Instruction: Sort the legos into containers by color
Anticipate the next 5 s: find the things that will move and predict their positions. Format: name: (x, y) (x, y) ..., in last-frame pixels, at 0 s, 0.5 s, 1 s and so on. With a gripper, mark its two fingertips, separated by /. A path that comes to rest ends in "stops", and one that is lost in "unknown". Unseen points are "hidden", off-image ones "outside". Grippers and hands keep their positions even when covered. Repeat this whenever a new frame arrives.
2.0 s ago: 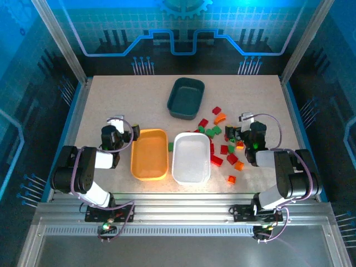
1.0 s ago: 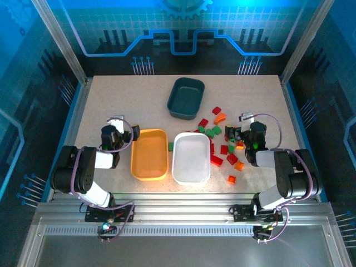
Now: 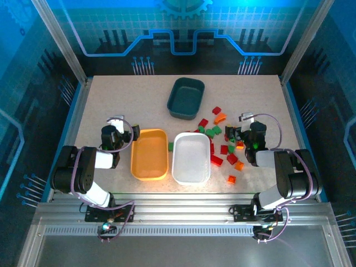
orange container: (150, 155) (150, 155) (150, 155) (149, 155) (149, 155) (148, 155) (147, 149) (132, 110) (113, 99) (123, 98) (131, 99)
white container: (191, 159) (191, 159) (191, 159) (191, 159) (191, 159) (191, 159) (191, 158) (181, 125) (160, 87) (162, 92) (165, 97)
dark green container: (186, 98) (186, 98) (186, 98) (186, 98) (186, 98) (186, 98) (186, 98) (186, 98) (186, 98) (192, 97) (197, 96)
robot's left gripper: (117, 125)/(135, 125) (117, 125)/(135, 125) (114, 109)/(133, 107) (117, 125)/(128, 115) (124, 153)/(134, 146) (127, 157)/(135, 153) (130, 154)/(131, 154) (116, 118)/(117, 118) (96, 105)/(96, 105) (107, 107)/(108, 107) (119, 101)/(120, 101)
robot's right gripper: (229, 125)/(247, 122) (229, 125)/(247, 122) (229, 125)/(247, 122) (248, 96)/(264, 103) (212, 153)/(224, 153) (205, 164)/(211, 164) (207, 161)/(208, 161) (198, 131)/(199, 131) (173, 96)/(174, 96) (174, 102)/(175, 103) (178, 103)/(181, 103)

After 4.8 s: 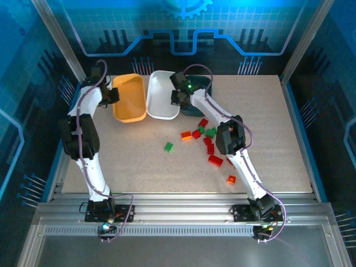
orange container: (129, 98) (133, 101) (136, 104) (137, 105) (138, 105) (136, 105) (134, 105) stops
white container: (164, 95) (166, 100) (169, 104) (170, 104) (171, 104) (169, 104) (167, 104) stops
dark green container: (196, 96) (198, 96) (201, 96) (201, 96) (203, 97) (202, 99) (200, 101) stops
robot's left gripper: (114, 100)/(115, 100) (121, 106)/(121, 106) (121, 102)/(124, 103) (116, 95)/(130, 93) (130, 114)/(146, 107) (127, 118)/(142, 110) (127, 122)/(142, 113) (129, 124)/(143, 115) (137, 129)/(150, 120) (144, 133)/(158, 125) (145, 134)/(158, 126)
robot's right gripper: (177, 102)/(179, 103) (177, 103)/(183, 104) (178, 94)/(187, 96) (210, 91)/(220, 92) (217, 108)/(220, 108) (218, 110)/(220, 111) (213, 115)/(215, 115) (207, 111)/(214, 112) (223, 100)/(232, 102) (218, 109)/(228, 110) (221, 109)/(229, 110)

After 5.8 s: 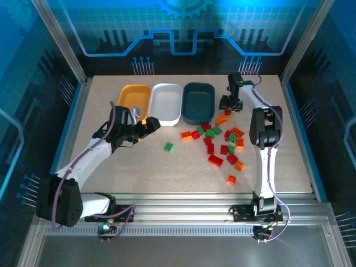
small red lego brick: (228, 112) (229, 111) (220, 106) (200, 103) (199, 108) stops
green lego brick: (169, 147) (169, 147) (169, 147) (169, 147) (169, 147) hidden hidden hidden hidden (166, 107) (166, 111)
robot's left gripper: (147, 134)/(159, 125) (148, 134)/(161, 126) (155, 140)/(169, 133) (160, 143)/(176, 141) (164, 141)/(178, 143) (165, 145)/(175, 147) (167, 143)/(175, 145) (169, 130)/(174, 131) (161, 98)/(166, 98) (160, 103)/(172, 103) (149, 102)/(166, 101)
robot's right gripper: (222, 109)/(231, 111) (227, 111)/(231, 112) (221, 100)/(226, 100) (197, 102)/(205, 102) (207, 112)/(218, 112) (215, 134)/(225, 134) (216, 131)/(226, 131) (224, 127)/(234, 129) (222, 117)/(231, 121) (218, 116)/(227, 121) (220, 116)/(227, 120)

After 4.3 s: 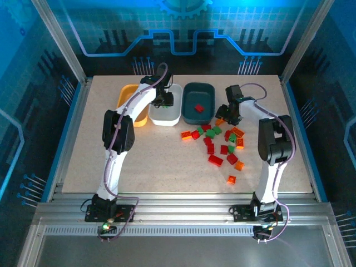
curved orange lego brick: (221, 120) (222, 120) (223, 121) (227, 119) (183, 113) (151, 110) (140, 111) (138, 116) (138, 116) hidden hidden
robot's left gripper: (162, 104)/(169, 104) (158, 103)/(173, 102) (140, 121)/(157, 118) (133, 133)/(149, 129) (118, 146)/(132, 134) (123, 155)/(132, 141) (125, 154)/(134, 140) (126, 152)/(134, 138) (123, 134)/(132, 121) (159, 130)/(171, 123) (160, 131)/(172, 124)
robot's right gripper: (219, 117)/(229, 121) (219, 116)/(227, 120) (221, 116)/(226, 119) (226, 114)/(231, 116) (186, 106)/(191, 107) (143, 105)/(148, 105) (137, 104)/(144, 104) (140, 103)/(147, 101) (204, 110)/(214, 110) (213, 131)/(222, 131) (205, 134)/(216, 136)

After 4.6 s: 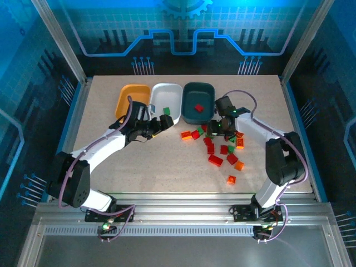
green lego brick: (210, 133) (210, 133) (210, 133) (208, 132) (204, 129) hidden (167, 113) (167, 117) stops
robot's left gripper: (160, 130)/(172, 123) (160, 131)/(172, 124) (159, 132)/(171, 125) (159, 132)/(171, 125) (142, 130)/(152, 119) (137, 140)/(145, 126) (138, 140)/(146, 127) (138, 141)/(147, 126) (162, 139)/(175, 132) (173, 144)/(187, 139) (164, 137)/(179, 132)
robot's right gripper: (211, 132)/(221, 132) (205, 134)/(216, 136) (207, 132)/(215, 134) (210, 134)/(217, 136) (193, 121)/(200, 122) (164, 105)/(171, 104) (163, 111)/(171, 110) (163, 111)/(172, 110) (188, 118)/(198, 116) (206, 151)/(216, 149) (209, 151)/(214, 150)

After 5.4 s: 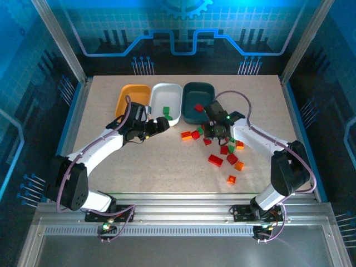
orange lego brick: (186, 135) (186, 135) (186, 135) (186, 135) (187, 135) (188, 139) (182, 131) hidden (133, 109) stops
small red lego brick: (207, 141) (207, 141) (207, 141) (207, 141) (207, 141) (207, 141) (207, 141) (207, 141) (207, 141) (206, 132) (204, 121)
robot's left gripper: (153, 132)/(167, 126) (165, 133)/(181, 135) (174, 133)/(186, 140) (179, 132)/(189, 140) (184, 134)/(189, 140) (185, 136)/(189, 140) (180, 134)/(184, 139) (129, 99)/(134, 98) (130, 110)/(138, 107) (131, 106)/(144, 96) (147, 134)/(159, 126)
robot's right gripper: (209, 134)/(215, 134) (200, 108)/(209, 108) (206, 111)/(216, 112) (210, 119)/(220, 119) (210, 121)/(220, 122) (210, 122)/(220, 122) (211, 123)/(221, 123) (215, 128)/(225, 129) (216, 134)/(225, 134) (203, 138)/(212, 137) (206, 140)/(212, 139)

